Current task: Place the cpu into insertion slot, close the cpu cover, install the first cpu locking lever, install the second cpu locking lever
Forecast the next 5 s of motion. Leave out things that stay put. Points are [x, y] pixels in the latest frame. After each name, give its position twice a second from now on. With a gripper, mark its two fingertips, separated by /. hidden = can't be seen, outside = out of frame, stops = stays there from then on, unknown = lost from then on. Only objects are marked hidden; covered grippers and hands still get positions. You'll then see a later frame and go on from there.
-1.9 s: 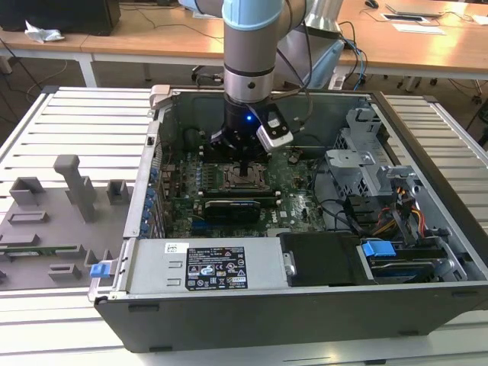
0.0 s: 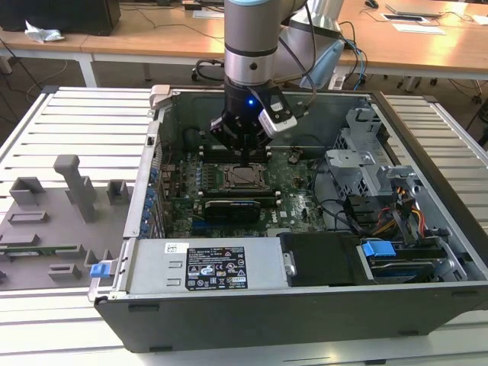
gripper: [245, 165]/[245, 165] [245, 165]/[245, 165] [245, 167]/[245, 167] [246, 169]/[245, 169] [246, 172]/[246, 172] [246, 175]/[246, 175] [245, 177]/[245, 177] [244, 178]/[243, 178] [241, 178]/[241, 178] [237, 179]/[237, 179] [235, 180]/[234, 180]

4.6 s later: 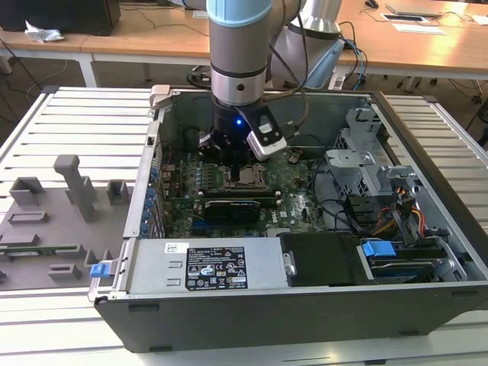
gripper: [236, 179]/[236, 179] [235, 181]/[234, 181] [234, 184]/[234, 184] [234, 185]/[234, 185] [232, 184]/[231, 184] [229, 185]/[229, 185] [225, 186]/[224, 186] stops

